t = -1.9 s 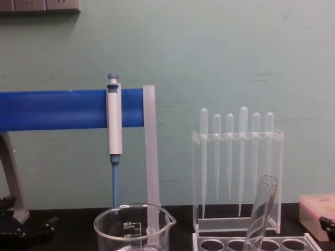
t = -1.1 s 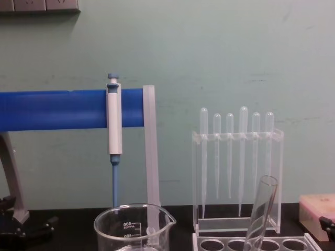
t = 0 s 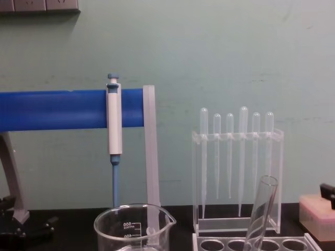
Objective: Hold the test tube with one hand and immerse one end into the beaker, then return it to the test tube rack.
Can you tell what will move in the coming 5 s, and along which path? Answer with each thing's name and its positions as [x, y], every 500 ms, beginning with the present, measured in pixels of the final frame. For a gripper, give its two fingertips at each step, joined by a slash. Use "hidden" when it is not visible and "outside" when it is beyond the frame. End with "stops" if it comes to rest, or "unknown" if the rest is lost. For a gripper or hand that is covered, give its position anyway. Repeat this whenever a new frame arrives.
glass test tube: [259, 222] [259, 222] [259, 222] [259, 222] [259, 222] [259, 222] [258, 215] [257, 208] [256, 200] [248, 173] [211, 135]
robot's right gripper: [325, 191]/outside [324, 209]/outside [287, 229]/[293, 191] [259, 229]/[263, 191] [253, 228]/[258, 191] [253, 220]/[256, 196] [256, 212]/[257, 203] [254, 205]/[255, 197] [248, 180]/[249, 173] [244, 144]/[245, 138] [207, 101]/[209, 97]

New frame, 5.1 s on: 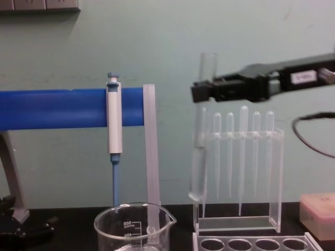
glass test tube: [203, 127] [154, 124] [137, 152] [133, 182] [133, 203] [137, 208] stops
robot's right gripper: [196, 95]/[198, 92] [145, 89]/[147, 86] [130, 118]/[133, 114] [122, 160]/[124, 154] [125, 181]/[127, 174] [128, 191]/[130, 184] stops

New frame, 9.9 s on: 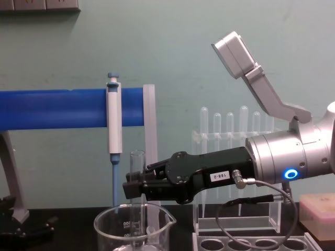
glass test tube: [138, 209] [138, 209] [138, 209] [138, 209] [138, 207] [139, 192] [142, 158] [167, 133] [208, 140] [236, 161] [245, 177]
robot's right gripper: [128, 189]/[130, 182] [128, 189]/[130, 182] [128, 189]/[130, 182] [128, 189]/[130, 182] [128, 188]/[130, 181] [128, 172]/[130, 165] [135, 127]/[137, 121] [154, 98]/[156, 92] [206, 107]/[207, 101] [234, 132]/[235, 125] [237, 149]/[239, 141]

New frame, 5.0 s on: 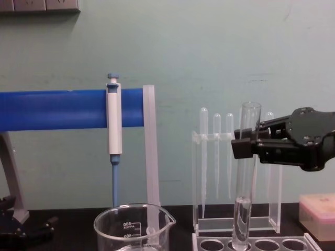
glass test tube: [245, 177] [245, 187] [249, 196] [251, 205] [254, 212] [255, 214] [253, 216] [252, 216] [252, 216] [254, 220] [253, 222]
robot's right gripper: [237, 149]/[239, 141] [237, 161]/[239, 153] [240, 173]/[243, 165] [242, 188]/[245, 179] [245, 198]/[247, 189] [248, 200]/[250, 191] [244, 204]/[247, 195] [244, 204]/[246, 195] [244, 204]/[246, 195] [243, 205]/[246, 195] [239, 214]/[247, 187]

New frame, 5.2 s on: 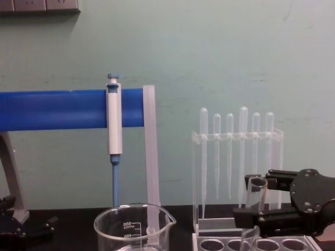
robot's right gripper: [238, 218]/[249, 184] [234, 194]/[246, 153] [256, 144]/[279, 110] [291, 161]/[326, 136] [300, 176]/outside stops

